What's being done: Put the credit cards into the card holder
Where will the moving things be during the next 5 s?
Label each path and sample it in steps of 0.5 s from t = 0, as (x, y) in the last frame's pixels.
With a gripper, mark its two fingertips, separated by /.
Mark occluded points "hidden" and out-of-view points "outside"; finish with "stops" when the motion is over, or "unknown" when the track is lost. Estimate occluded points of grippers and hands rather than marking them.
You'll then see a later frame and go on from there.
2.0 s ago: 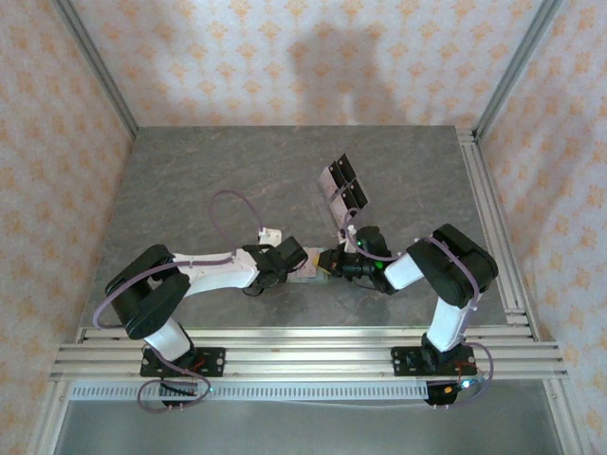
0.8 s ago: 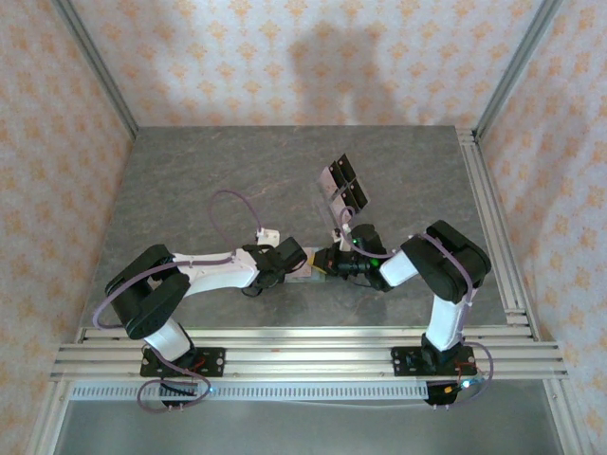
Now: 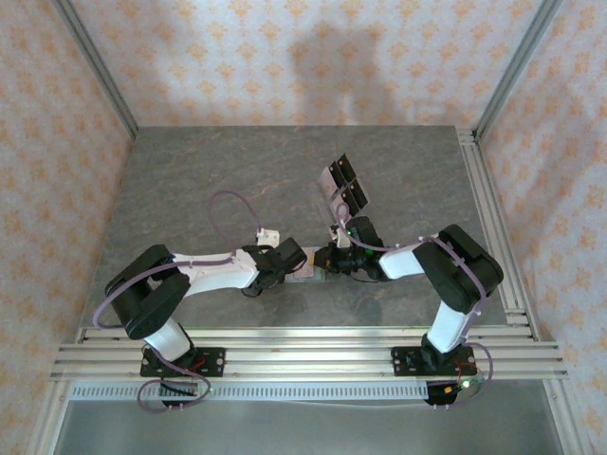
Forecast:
pale pink credit card: (303, 263) (299, 264) (299, 264) (299, 264) (299, 264) (297, 264) (296, 264) (295, 264) stops
robot's left gripper: (249, 262)/(273, 265) (249, 263)/(273, 265) (249, 262)/(273, 265) (249, 262)/(273, 265) (249, 262)/(273, 265) (249, 262)/(273, 265) (249, 262)/(273, 265) (243, 260)/(267, 262) (231, 262)/(255, 262) (233, 267)/(257, 267) (235, 268)/(259, 268)
robot's right gripper: (311, 262)/(311, 262) (308, 263)/(308, 263) (307, 264)/(307, 264) (309, 263)/(309, 263) (309, 263)/(309, 263) (306, 262)/(306, 262) (303, 263)/(303, 263) (298, 260)/(304, 263) (309, 255)/(312, 255) (310, 263)/(310, 263) (306, 266)/(306, 266)

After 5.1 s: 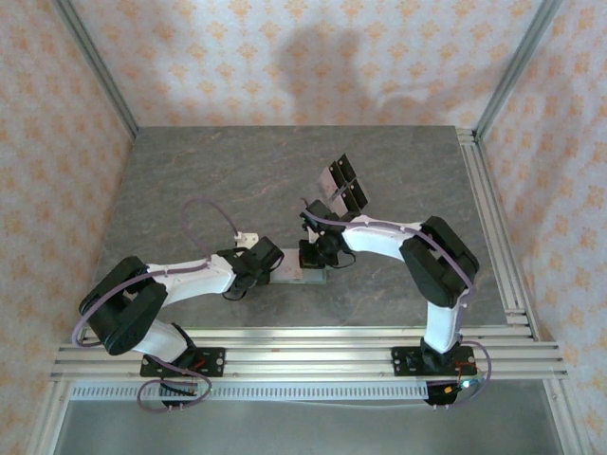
pale pink credit card: (290, 264) (285, 264) (282, 263) stops
robot's left gripper: (235, 268)/(259, 268) (237, 268)/(261, 268) (237, 268)/(261, 268) (231, 268)/(255, 266) (227, 270)/(251, 270) (228, 270)/(252, 269) (228, 270)/(253, 269) (223, 266)/(247, 264) (223, 260)/(247, 258) stops
robot's right gripper: (304, 266)/(304, 266) (299, 268)/(299, 268) (293, 263)/(293, 263) (292, 255)/(295, 255) (296, 262)/(296, 262) (293, 261)/(293, 261) (289, 263)/(289, 263) (286, 258)/(287, 258) (291, 255)/(292, 255) (291, 258)/(292, 258) (286, 259)/(287, 259)

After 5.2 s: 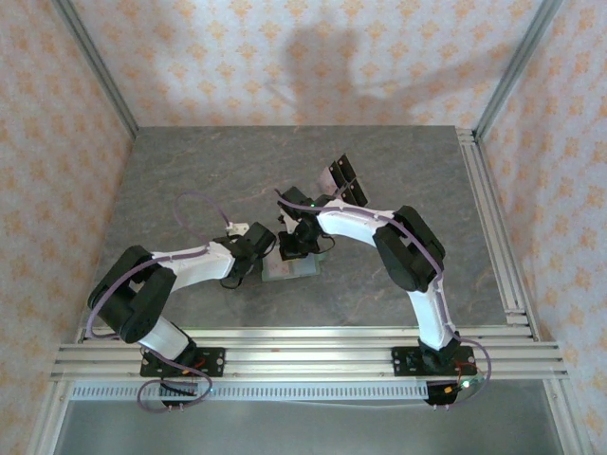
robot's left gripper: (227, 260)/(251, 259) (226, 257)/(251, 255) (221, 256)/(246, 252) (222, 256)/(246, 252) (222, 258)/(247, 254) (225, 260)/(249, 255) (246, 267)/(270, 265) (253, 269)/(277, 268) stops
robot's right gripper: (285, 259)/(287, 259) (292, 236)/(305, 234) (295, 247)/(308, 244) (295, 252)/(308, 249) (286, 258)/(299, 256) (282, 261)/(294, 260) (280, 261)/(292, 260) (280, 261)/(292, 260) (279, 260)/(291, 259) (284, 234)/(297, 236) (288, 248)/(301, 250)

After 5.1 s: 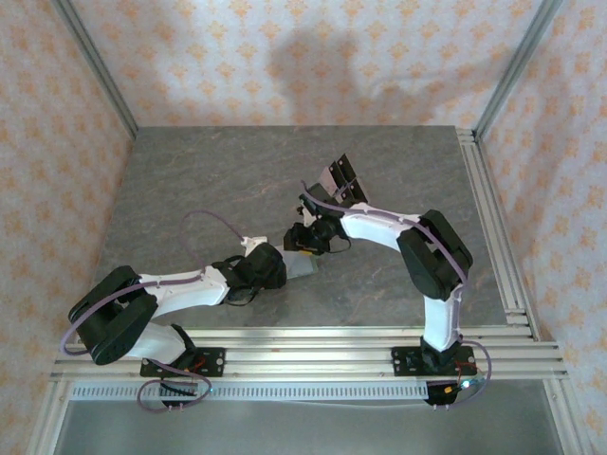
pale pink credit card: hidden hidden hidden hidden (340, 210) (340, 210) (340, 210) (338, 210) (336, 208) (333, 202) (316, 215)
robot's left gripper: (256, 271)/(279, 270) (248, 265)/(272, 263) (219, 262)/(245, 256) (217, 265)/(243, 260) (224, 254)/(258, 249) (224, 247)/(258, 242) (224, 247)/(258, 242) (224, 247)/(258, 242) (224, 247)/(258, 242) (226, 248)/(260, 245) (231, 259)/(264, 258)
robot's right gripper: (287, 250)/(300, 252) (273, 249)/(286, 251) (258, 257)/(271, 258) (266, 234)/(279, 235) (331, 203)/(343, 202) (339, 206)/(350, 203) (339, 208)/(346, 206) (338, 208)/(343, 207) (337, 206)/(339, 206) (336, 201)/(336, 201) (314, 216)/(314, 216)

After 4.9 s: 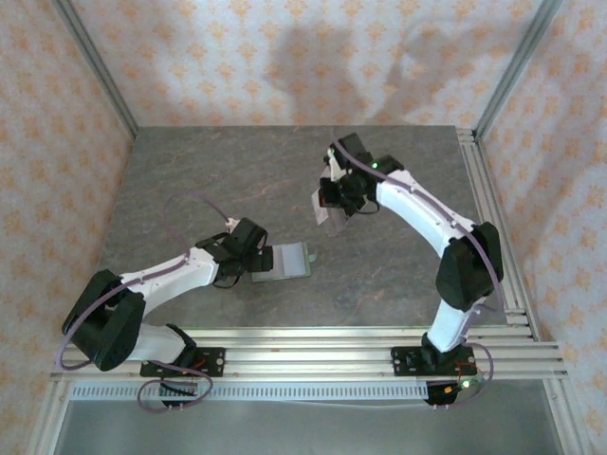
pale pink credit card: (321, 206) (297, 252) (287, 245) (287, 251) (285, 254) (283, 257) (282, 257) (281, 258) (279, 259) stops
robot's left gripper: (231, 258)/(265, 257) (230, 264)/(263, 264) (227, 267)/(259, 265) stops
robot's right gripper: (322, 201)/(322, 201) (300, 248)/(300, 248) (292, 241)/(292, 241) (292, 248)/(292, 248) (290, 252)/(290, 252) (290, 254)/(290, 254) (288, 255)/(288, 255) (288, 255)/(288, 255) (288, 258)/(288, 258) (284, 258)/(284, 258) (278, 255)/(283, 258)

